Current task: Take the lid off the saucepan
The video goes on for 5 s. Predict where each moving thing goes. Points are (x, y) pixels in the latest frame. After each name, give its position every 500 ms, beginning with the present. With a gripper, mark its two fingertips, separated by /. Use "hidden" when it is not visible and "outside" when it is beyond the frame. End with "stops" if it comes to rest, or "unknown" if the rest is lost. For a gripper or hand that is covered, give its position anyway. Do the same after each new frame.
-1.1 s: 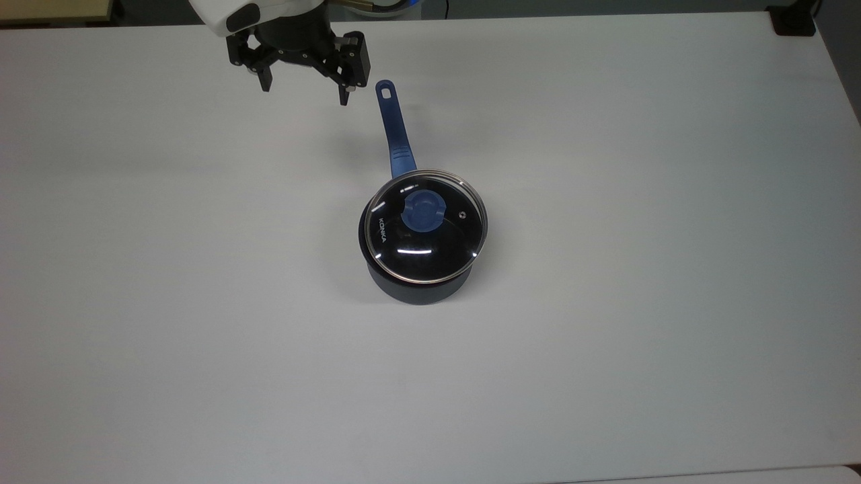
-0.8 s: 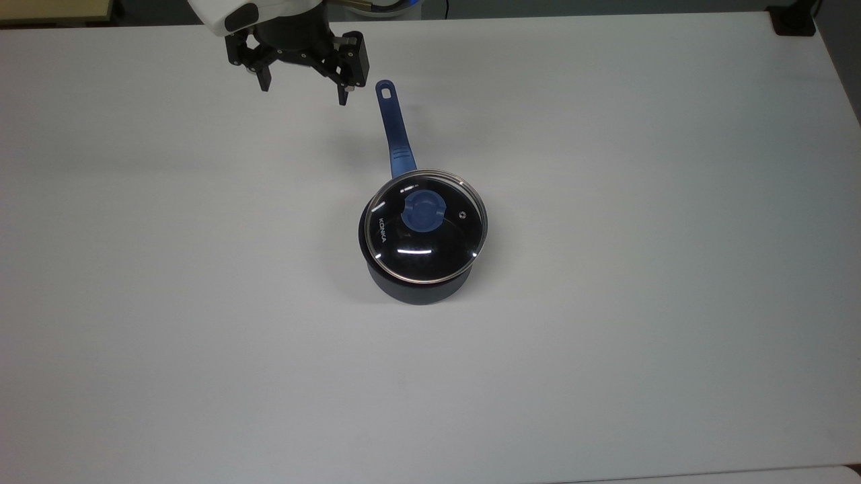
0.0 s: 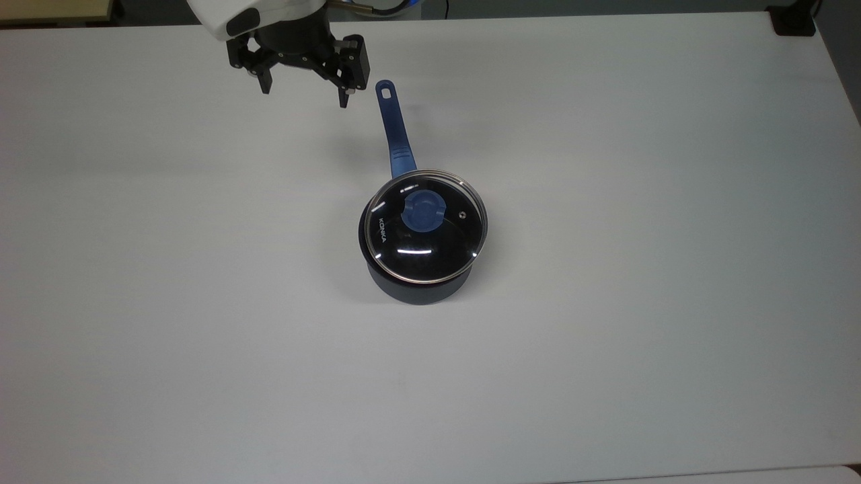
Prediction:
glass lid with blue knob: (425, 226) (425, 226) (425, 226) (425, 226) (426, 227) (428, 226) (425, 219) (335, 198) (247, 198) (240, 183) (233, 177)
black two-finger gripper: (266, 93)/(343, 106) (296, 128)/(371, 139) (373, 204)/(447, 215) (384, 215)/(449, 225) (397, 216)/(449, 222) (404, 214)/(450, 218) (400, 209)/(445, 211) (307, 186)/(353, 191) (215, 187)/(259, 195) (207, 167)/(255, 177) (183, 156)/(249, 165)

